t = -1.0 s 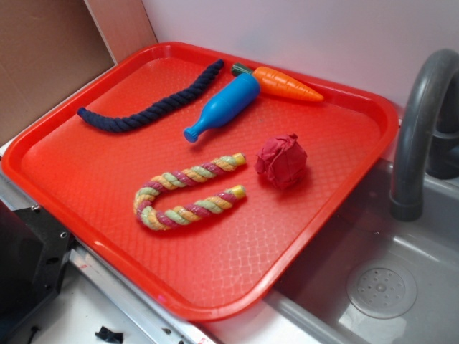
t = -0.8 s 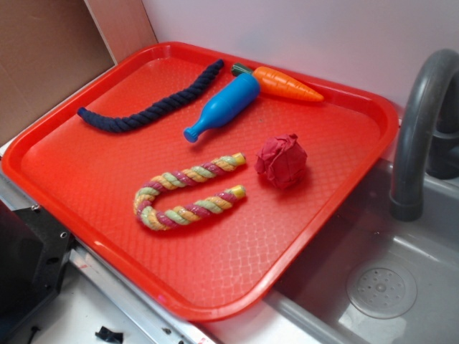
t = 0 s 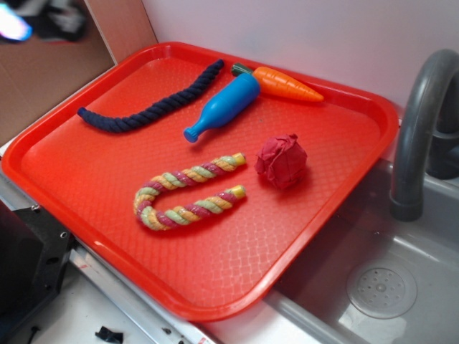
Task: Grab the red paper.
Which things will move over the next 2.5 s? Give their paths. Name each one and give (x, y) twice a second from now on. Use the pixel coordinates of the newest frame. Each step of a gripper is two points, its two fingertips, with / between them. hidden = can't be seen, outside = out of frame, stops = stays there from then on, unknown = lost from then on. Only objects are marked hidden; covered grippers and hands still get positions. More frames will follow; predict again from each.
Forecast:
crumpled red paper ball: (281, 161) (281, 161) (281, 161) (280, 161) (275, 160) (241, 116)
robot's right gripper: (34, 37)/(81, 35) (174, 73)/(224, 80) (247, 121)/(296, 141) (270, 158)/(318, 184) (265, 160)/(303, 176) (220, 105)/(254, 105)

